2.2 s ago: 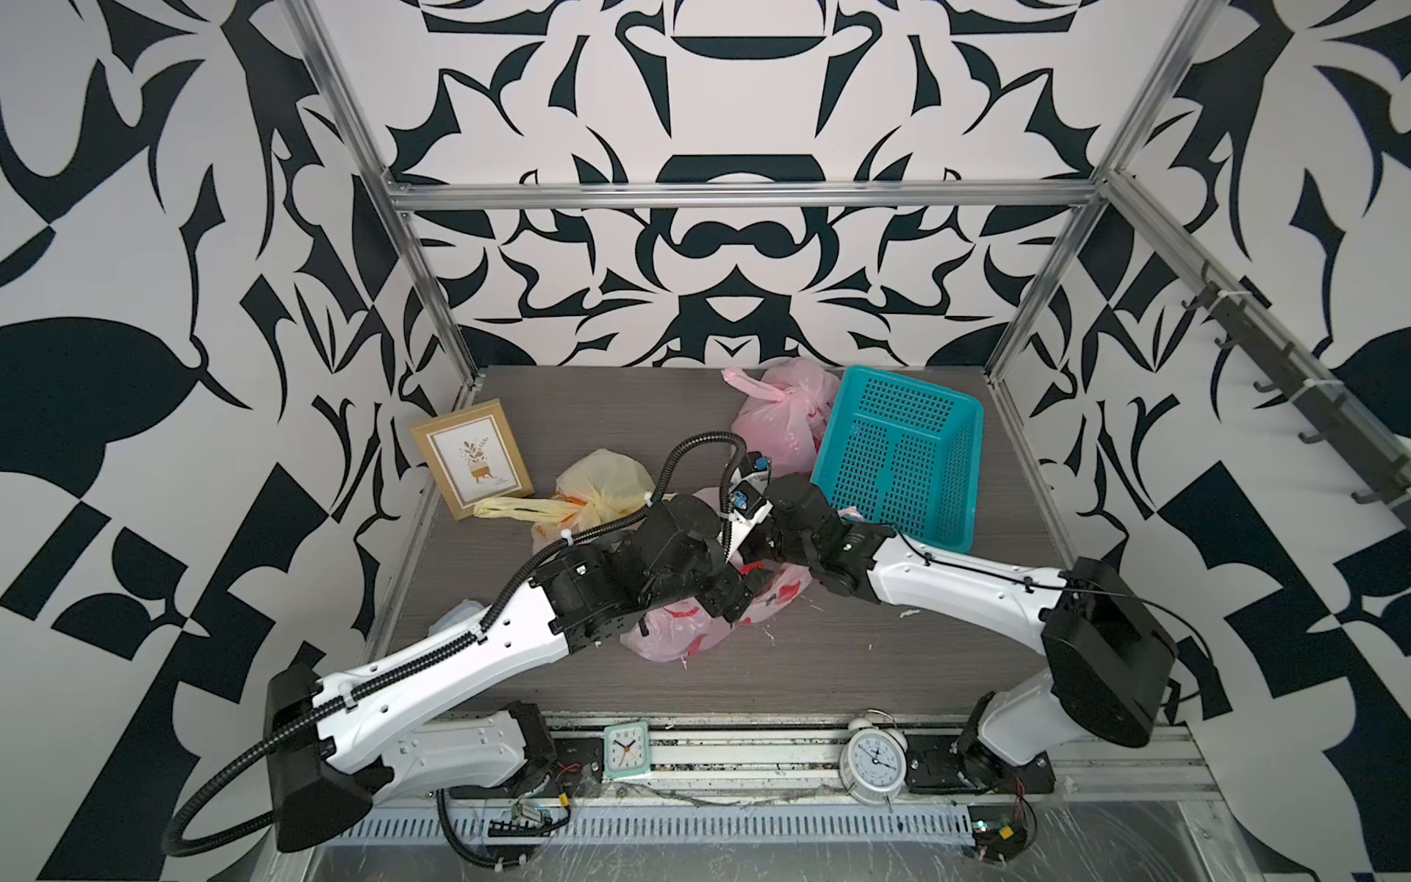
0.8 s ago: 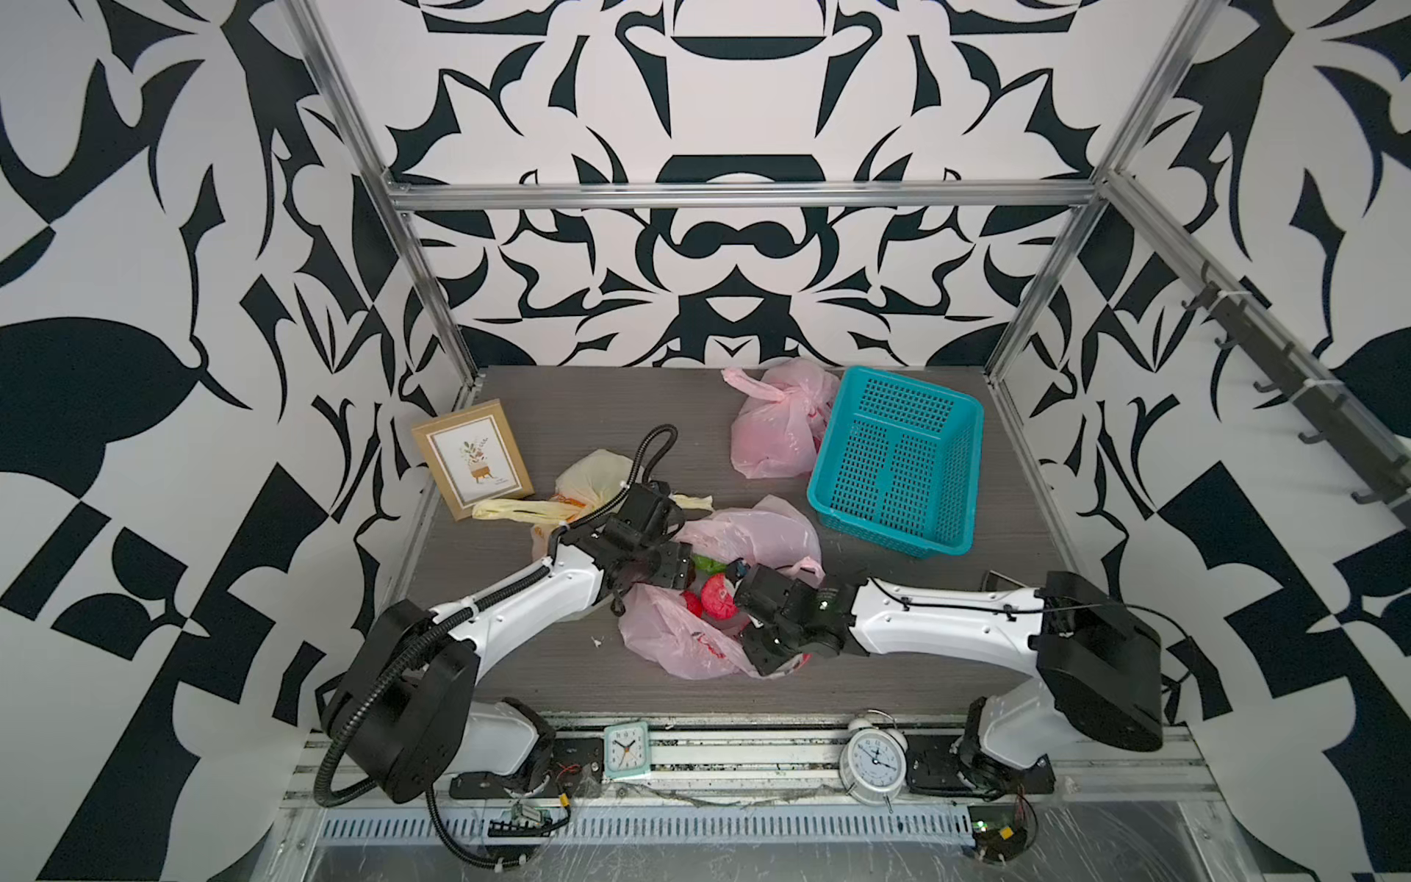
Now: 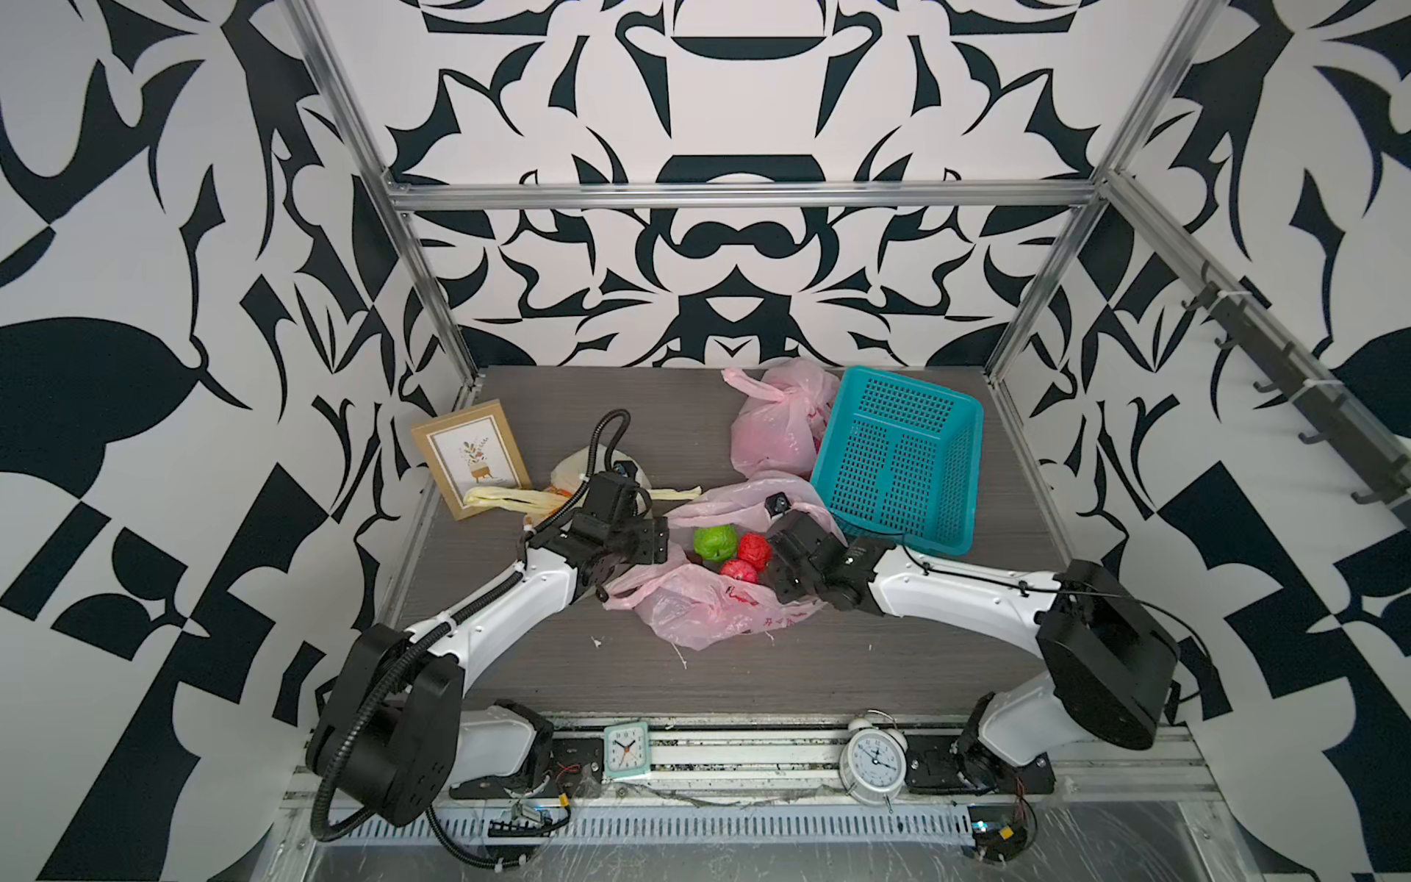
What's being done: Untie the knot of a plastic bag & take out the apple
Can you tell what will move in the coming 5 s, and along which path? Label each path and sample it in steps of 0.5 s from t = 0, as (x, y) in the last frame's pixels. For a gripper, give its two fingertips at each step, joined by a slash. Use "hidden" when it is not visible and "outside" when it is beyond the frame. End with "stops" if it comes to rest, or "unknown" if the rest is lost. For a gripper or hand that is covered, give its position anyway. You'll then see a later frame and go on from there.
pink plastic bag with red print: (728, 564) (730, 569) (736, 587) (732, 590) (730, 591) (730, 591) (728, 591) (732, 594) (740, 594) stops
pinkish-red apple: (739, 576) hidden (741, 589) (739, 589) (736, 590) hidden hidden hidden (756, 498) hidden (869, 505)
bright red fruit: (754, 551) hidden (756, 584) hidden hidden hidden hidden hidden (758, 571) stops
left gripper: (666, 545)/(664, 560) (677, 556)/(672, 571) (681, 564)/(677, 578) (680, 564)/(675, 578) (680, 567)/(676, 580) (681, 569)/(677, 582) (679, 569)/(675, 582) (675, 564)/(671, 577) (676, 559)/(672, 572) (686, 571)/(680, 584) (698, 587)/(692, 600)
right gripper: (769, 582)/(778, 593) (705, 591)/(723, 615) (688, 668)/(708, 697) (719, 618)/(738, 652) (725, 592)/(741, 628) (705, 576)/(719, 617) (703, 573)/(717, 613) (721, 542)/(741, 577) (784, 484)/(805, 512) (847, 473)/(865, 495) (848, 475)/(871, 494)

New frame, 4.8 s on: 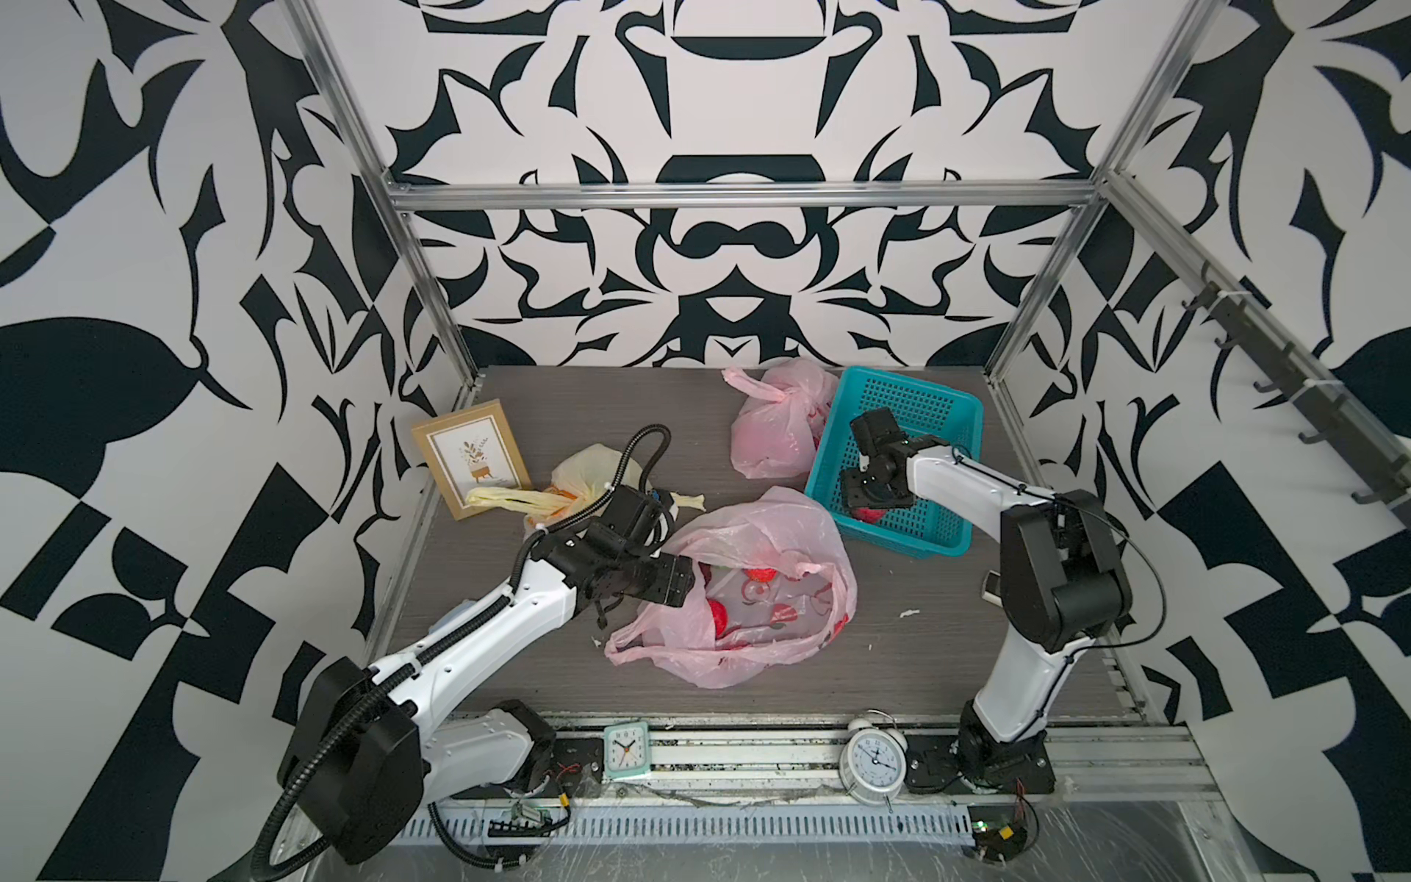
red apple: (714, 617) (714, 617) (711, 625) (709, 633) (701, 628) (740, 575) (779, 521) (818, 467) hidden (882, 485) hidden
left gripper: (692, 580)/(686, 593) (708, 598)/(701, 611) (692, 606)/(685, 618) (676, 615)/(669, 626) (670, 617)/(664, 628) (679, 600)/(672, 611) (688, 582)/(681, 593) (697, 564)/(690, 576) (682, 579)/(676, 590) stops
right gripper: (847, 494)/(880, 509) (849, 445)/(858, 472) (781, 516)/(794, 547) (713, 587)/(731, 621) (683, 609)/(703, 648) (722, 564)/(742, 598) (760, 520)/(781, 548) (798, 476)/(820, 498) (853, 467)/(876, 487) (855, 467)/(886, 483) (802, 486)/(814, 507)

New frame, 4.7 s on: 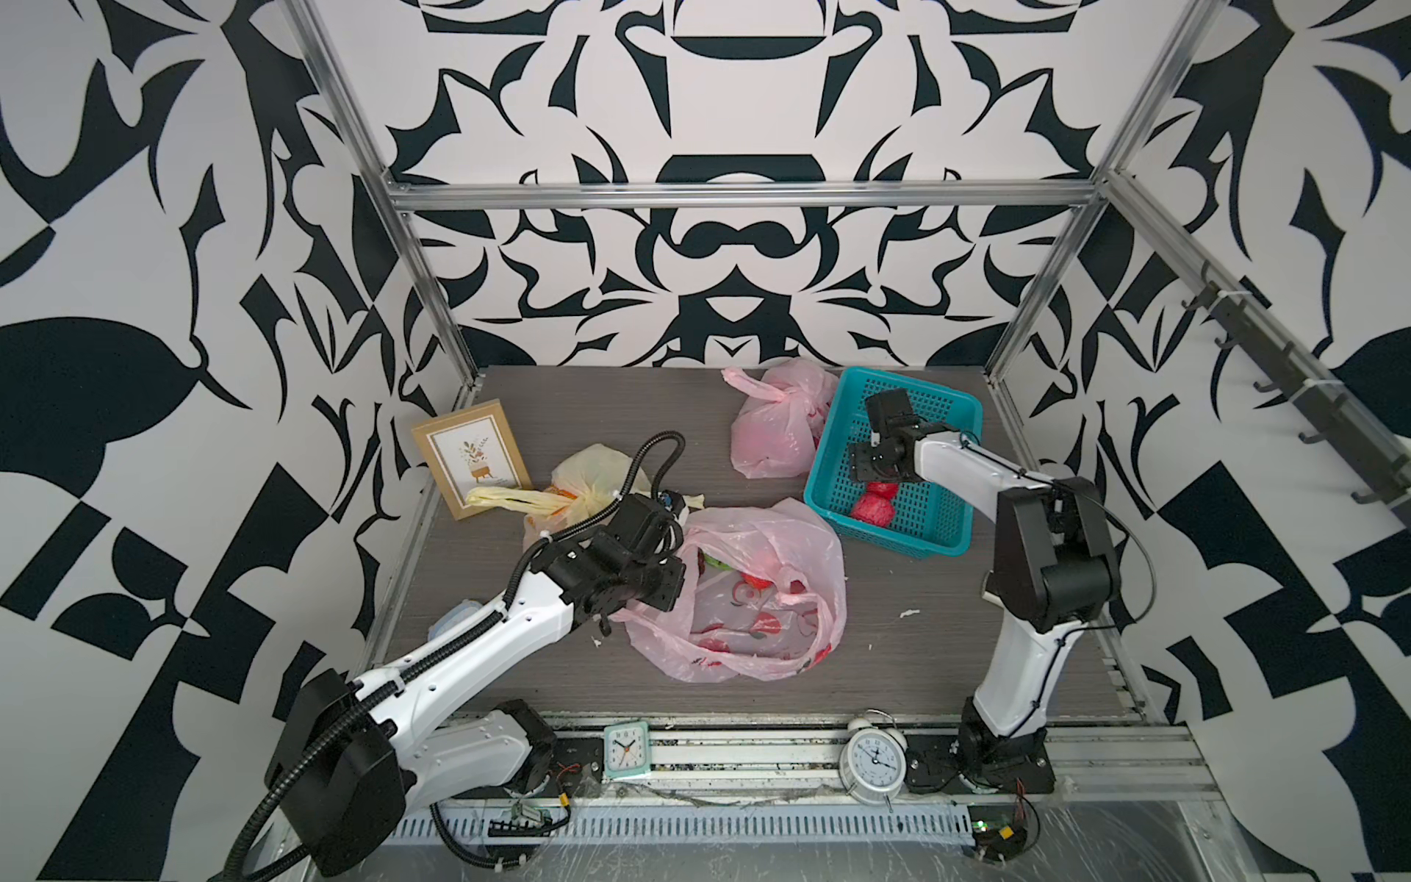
red apple: (882, 485) hidden (924, 496) (924, 494) (922, 492) (923, 492) (924, 492) (924, 492) hidden hidden (924, 494)
bright red fruit: (754, 580) (754, 580) hidden hidden hidden hidden hidden (754, 553) (789, 509) hidden hidden
left gripper: (681, 584)/(675, 595) (679, 584)/(673, 595) (677, 584)/(670, 595) (677, 584)/(670, 595) (677, 587)/(670, 598) (679, 587)/(672, 598) (679, 587)/(672, 598) (685, 572)/(678, 583) (698, 547)/(691, 558) (702, 544)/(695, 555) (698, 573)/(691, 584)
right gripper: (855, 465)/(886, 481) (756, 504)/(750, 529) (705, 633)/(741, 648) (721, 591)/(750, 622) (719, 571)/(747, 602) (712, 563)/(741, 592) (719, 556)/(742, 586) (733, 555)/(759, 581) (792, 506)/(820, 532) (865, 468)/(881, 490) (860, 466)/(887, 481)

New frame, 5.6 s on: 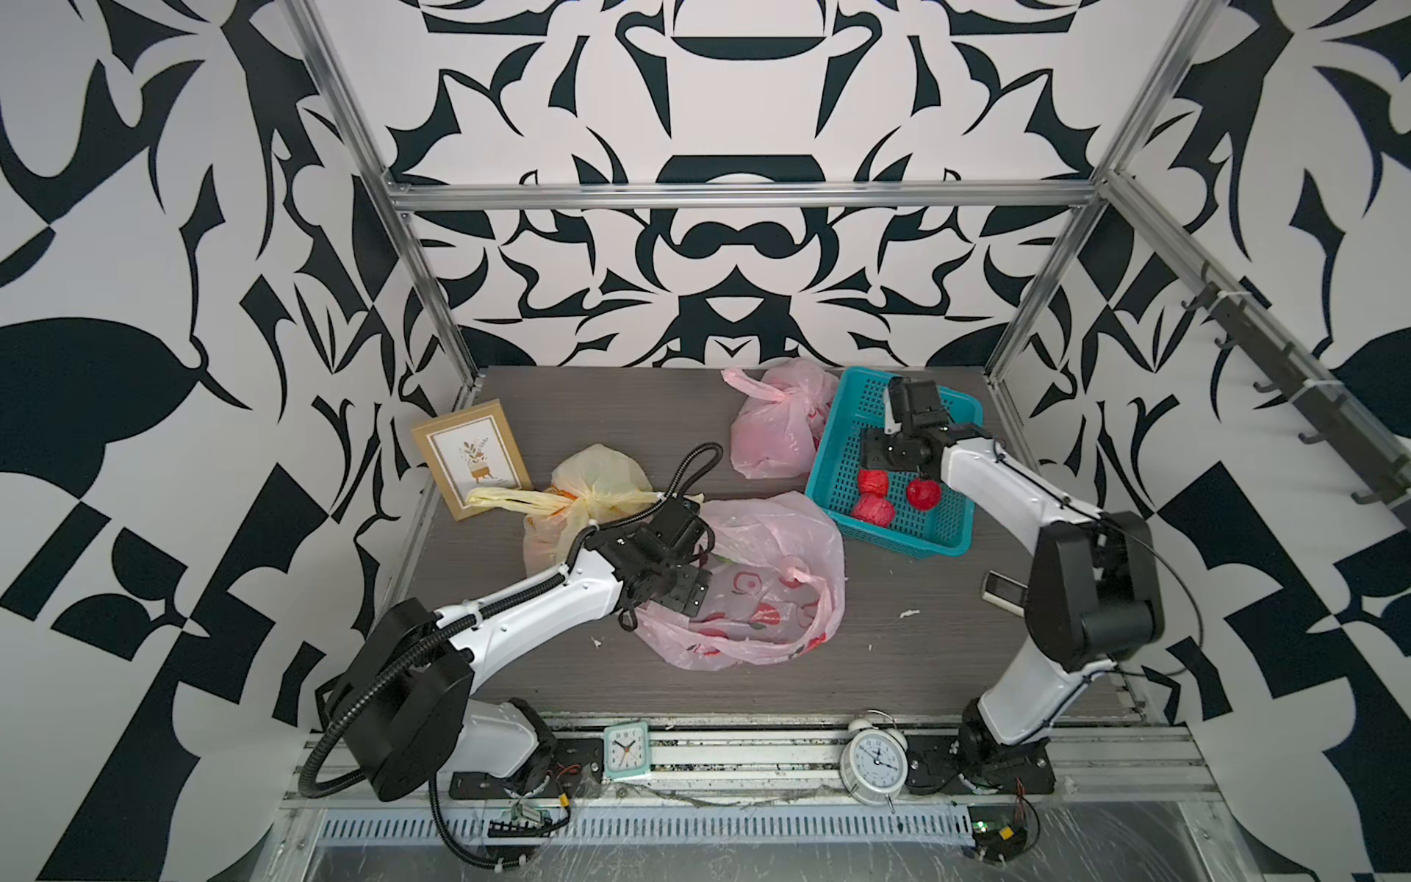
green apple: hidden hidden hidden (736, 551) hidden hidden hidden hidden hidden (739, 527) (778, 520)
left gripper: (703, 593)/(697, 604) (691, 586)/(684, 597) (693, 587)/(687, 598) (714, 594)/(708, 605) (707, 586)/(701, 597) (687, 579)/(681, 590) (690, 584)/(683, 595) (690, 588)/(683, 599) (688, 587)/(682, 598) (683, 582)/(677, 593) (694, 564)/(688, 576)
right gripper: (860, 445)/(878, 470) (770, 497)/(797, 521) (708, 621)/(741, 635) (723, 578)/(741, 611) (711, 565)/(731, 599) (705, 575)/(728, 607) (707, 558)/(725, 593) (704, 536)/(723, 566) (705, 528)/(725, 557) (734, 527)/(756, 556) (776, 529)/(809, 558)

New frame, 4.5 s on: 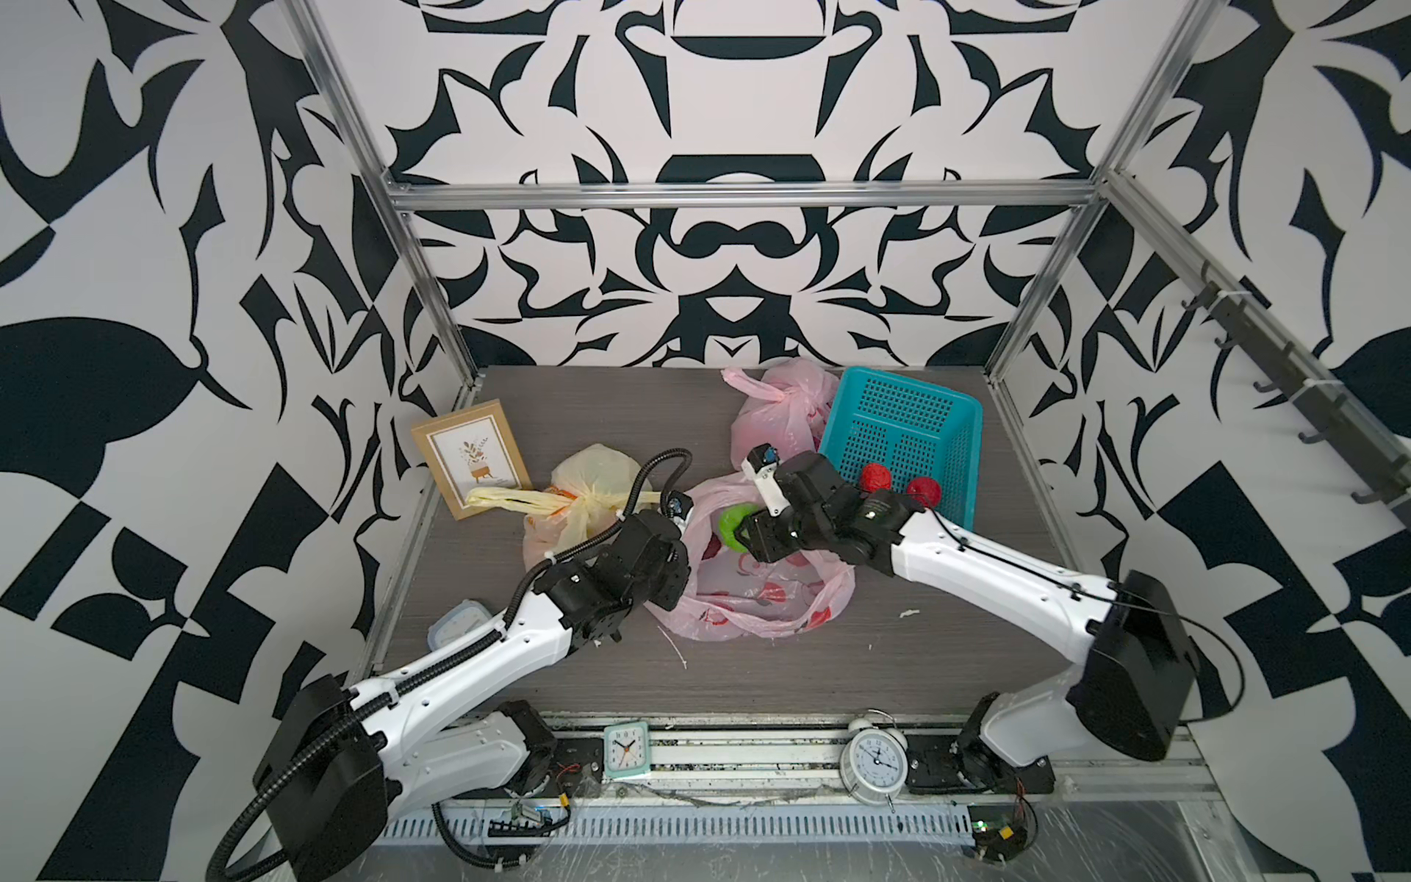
pink plastic bag with red print: (754, 562) (750, 562) (754, 560) (754, 560) (754, 560) (763, 560) (781, 564) (770, 572) (754, 580) (743, 583) (733, 582)
green apple: (739, 527) (778, 520) (895, 434) hidden hidden (902, 461) stops
left gripper: (683, 582)/(677, 593) (694, 564)/(688, 576) (708, 547)/(701, 558) (717, 564)/(710, 576) (712, 558)/(705, 569) (708, 553)/(701, 564) (733, 577)/(727, 588) (731, 593)/(724, 604) (721, 606)/(714, 617) (709, 606)/(702, 617) (698, 599)/(691, 610)
right gripper: (734, 527)/(756, 556) (776, 529)/(809, 558) (882, 441)/(900, 463) (889, 452)/(917, 467) (882, 450)/(913, 467) (889, 426)/(895, 452) (809, 505)/(800, 527) (757, 561)/(762, 585) (724, 599)/(742, 626) (712, 604)/(731, 633) (700, 597)/(721, 625)

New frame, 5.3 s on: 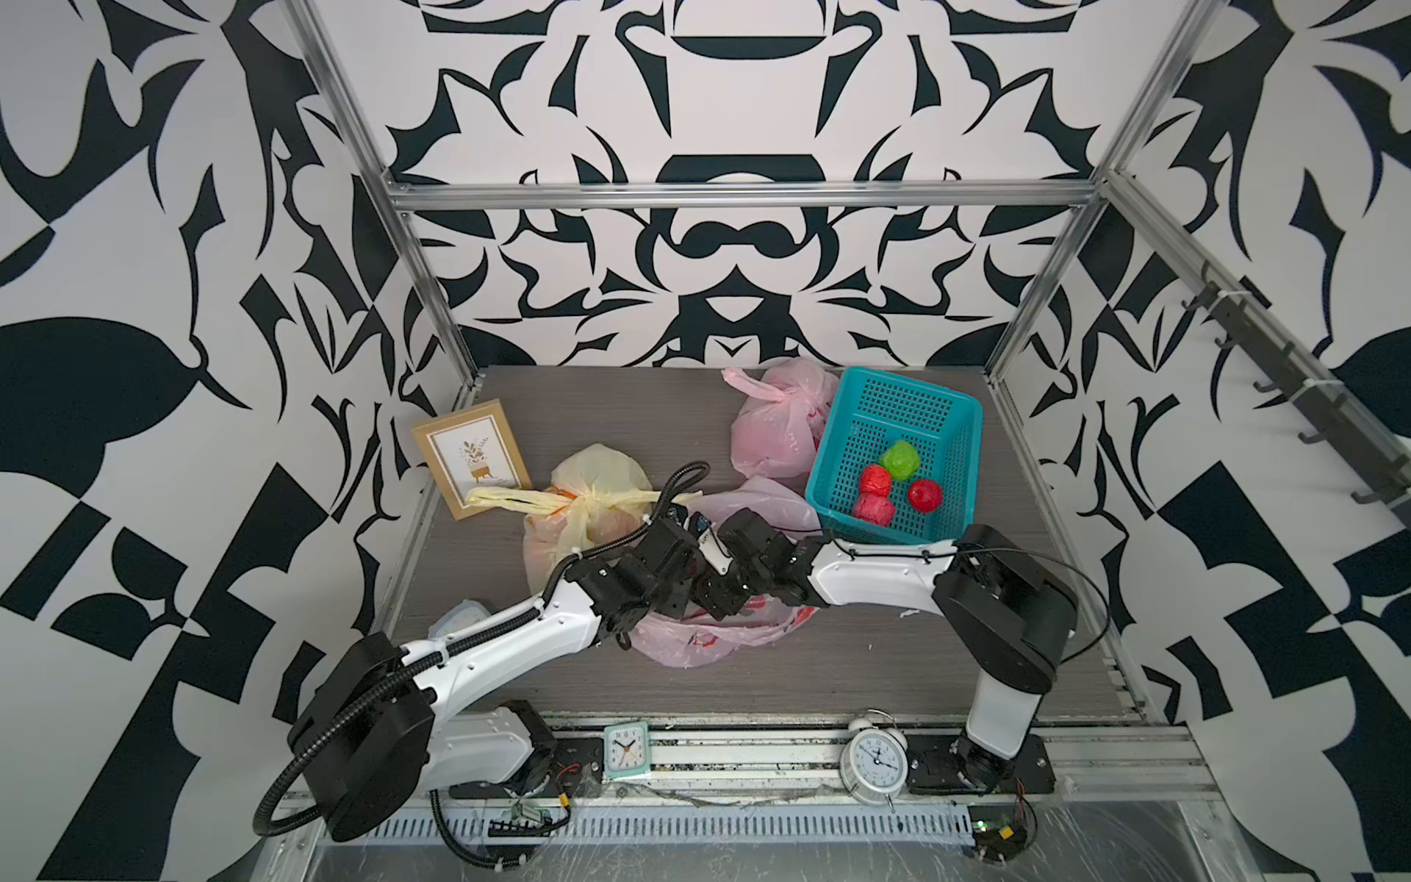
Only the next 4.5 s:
pink plastic bag with red print: (728, 578) (724, 572) (737, 569) (755, 567) (768, 566) (759, 573) stops
dark red fruit: hidden hidden hidden hidden (750, 584) (743, 583) (736, 580) (732, 578) (736, 567) (791, 476)
left gripper: (692, 595)/(686, 606) (692, 594)/(686, 605) (706, 587)/(699, 598) (724, 580)/(717, 591) (736, 577)/(730, 588) (724, 594)/(717, 605) (713, 603)/(706, 614) (708, 602)/(701, 613) (708, 598)/(701, 609) (705, 584)/(699, 595)
right gripper: (692, 589)/(714, 617) (692, 585)/(714, 614) (713, 580)/(733, 610) (741, 574)/(758, 605) (759, 569)/(774, 602) (739, 569)/(755, 602) (724, 569)/(741, 602) (719, 569)/(739, 602) (725, 567)/(750, 593) (776, 485)/(807, 512)

